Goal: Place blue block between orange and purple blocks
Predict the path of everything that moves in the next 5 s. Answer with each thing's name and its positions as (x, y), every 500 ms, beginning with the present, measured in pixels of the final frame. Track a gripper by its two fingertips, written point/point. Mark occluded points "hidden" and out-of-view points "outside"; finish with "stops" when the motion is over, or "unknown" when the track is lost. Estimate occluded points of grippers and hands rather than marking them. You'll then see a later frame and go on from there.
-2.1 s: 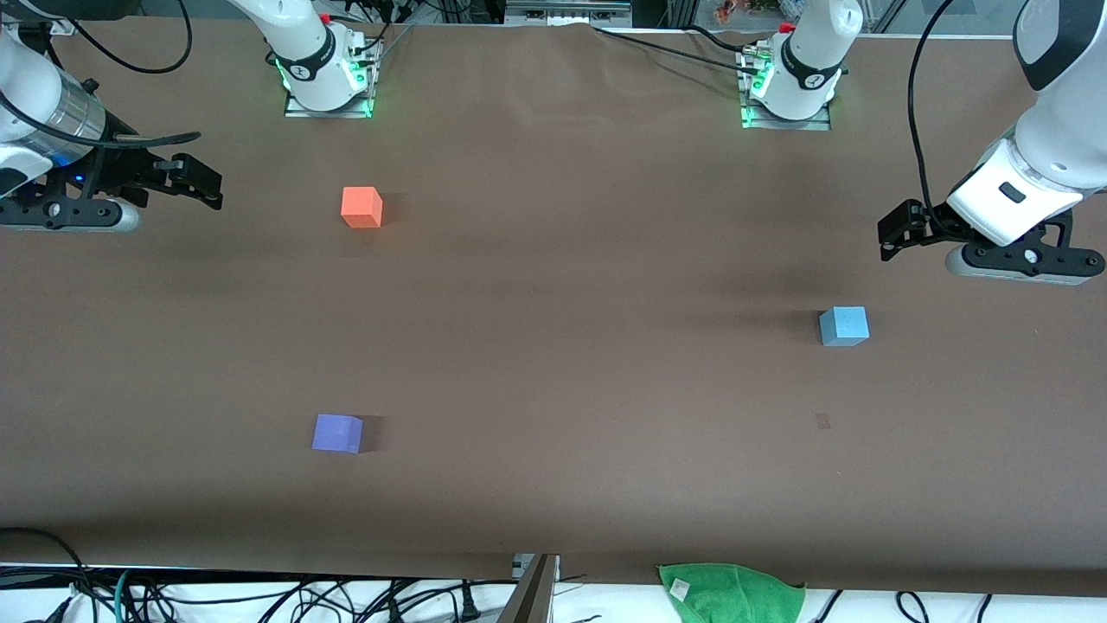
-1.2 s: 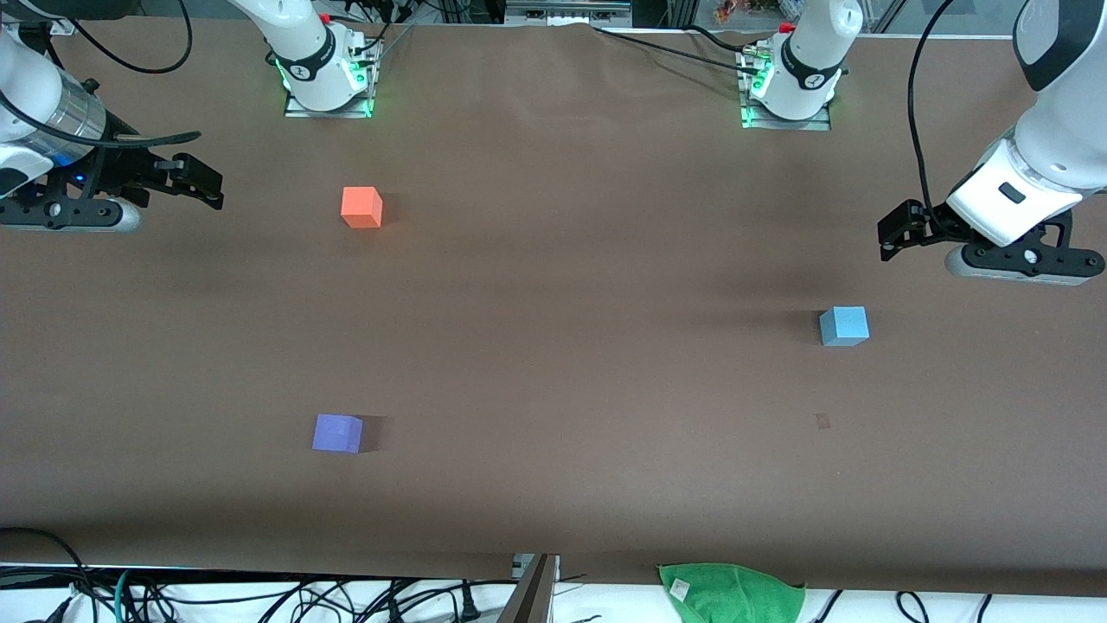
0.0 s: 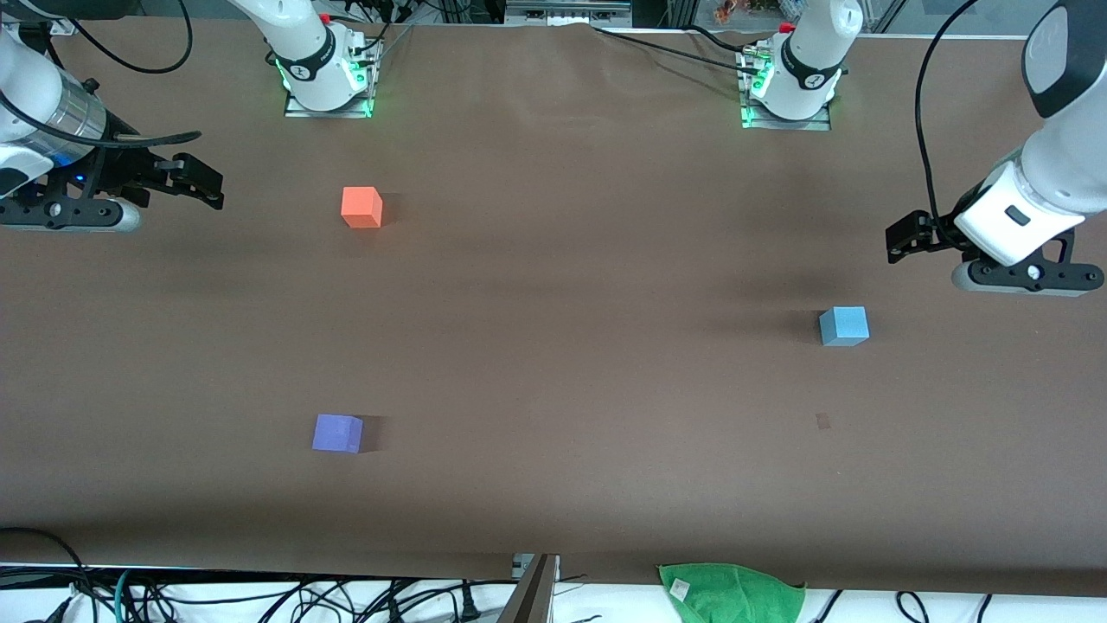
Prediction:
light blue block: (844, 325) (844, 325) (844, 325) (844, 325) (844, 325) (844, 325) (843, 327) (821, 328) (782, 324) hidden hidden
robot's left gripper: (891, 257)/(960, 261) (888, 291)/(954, 294) (925, 353)/(990, 351) (885, 375)/(941, 374) (844, 349)/(893, 349) (830, 324)/(876, 323) (828, 324)/(856, 323) (816, 322)/(845, 324) (720, 304)/(752, 309) (548, 274)/(577, 276) (505, 290)/(538, 292)
robot's right gripper: (151, 201)/(218, 203) (151, 201)/(218, 203) (151, 201)/(218, 203) (151, 201)/(218, 203) (151, 201)/(218, 203) (150, 201)/(217, 203) (150, 201)/(217, 203) (150, 201)/(218, 203) (162, 221)/(227, 223) (192, 252)/(251, 255) (205, 256)/(264, 257)

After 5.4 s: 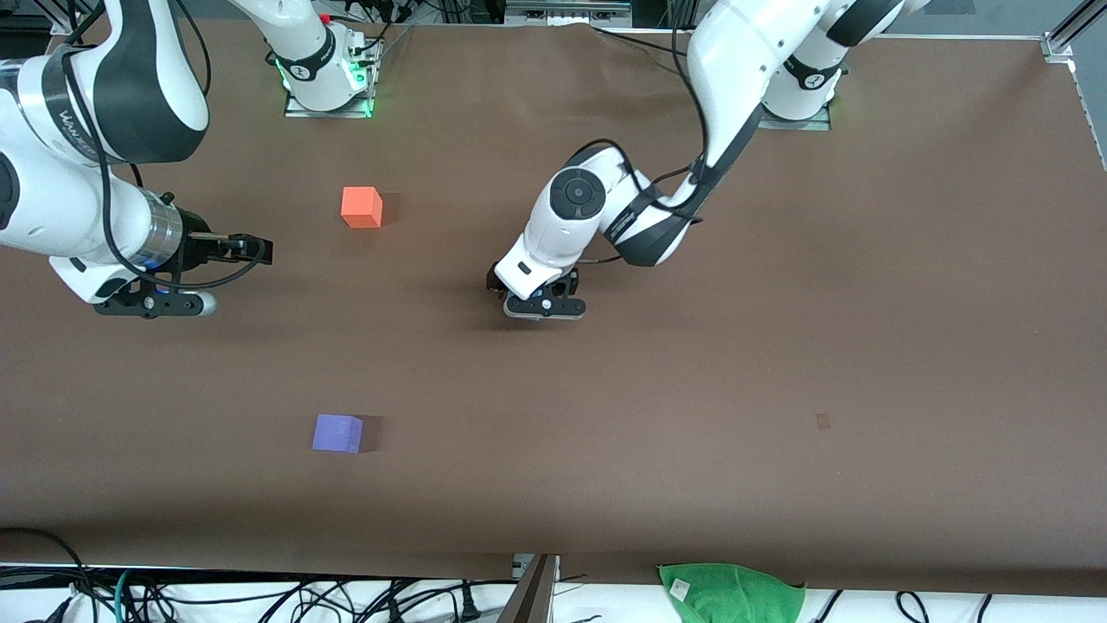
light blue block: hidden (524, 298) (524, 298) (524, 298) (524, 298) (522, 301) (464, 319) (356, 304) (348, 301) stops
robot's left gripper: (500, 292)/(546, 294) (598, 260)/(655, 264) (771, 266)/(835, 274) (835, 259)/(906, 266) (866, 269)/(936, 273) (918, 257)/(987, 258) (903, 231)/(973, 234) (884, 232)/(954, 237) stops
robot's right gripper: (209, 256)/(267, 257) (293, 264)/(347, 273) (444, 277)/(490, 294) (506, 271)/(549, 285) (502, 281)/(544, 293) (504, 288)/(542, 298) (460, 305)/(486, 309) (336, 296)/(363, 296) (333, 284)/(358, 285) (331, 292)/(358, 293) (314, 298)/(360, 299)

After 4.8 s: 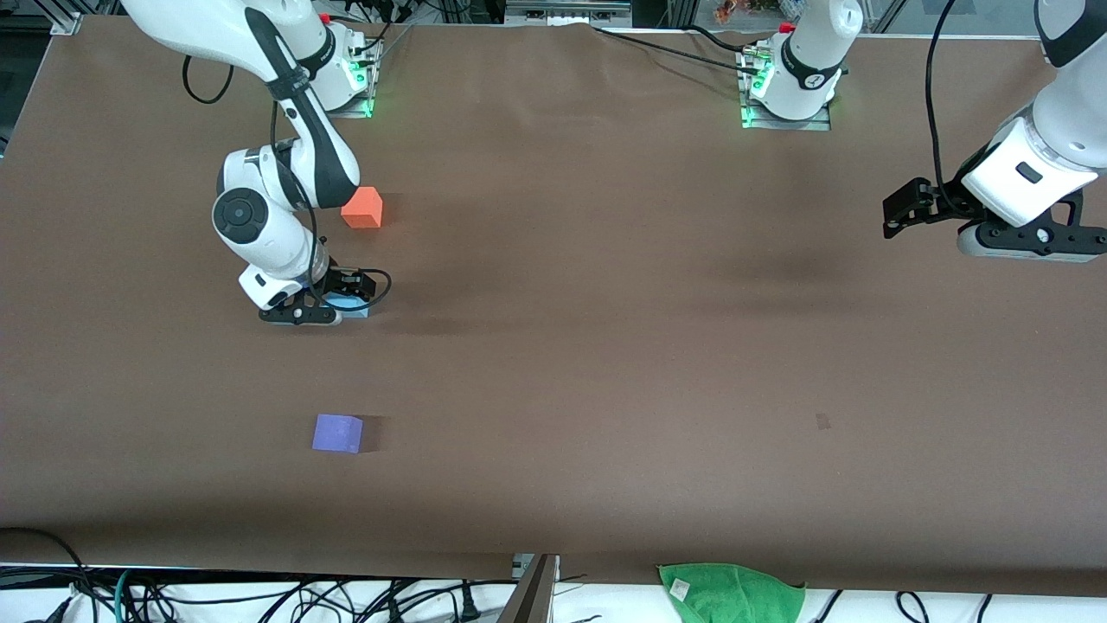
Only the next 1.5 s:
robot's right gripper: (319, 296)/(364, 297) (279, 271)/(330, 273) (197, 185)/(259, 186) (148, 186)/(213, 185)

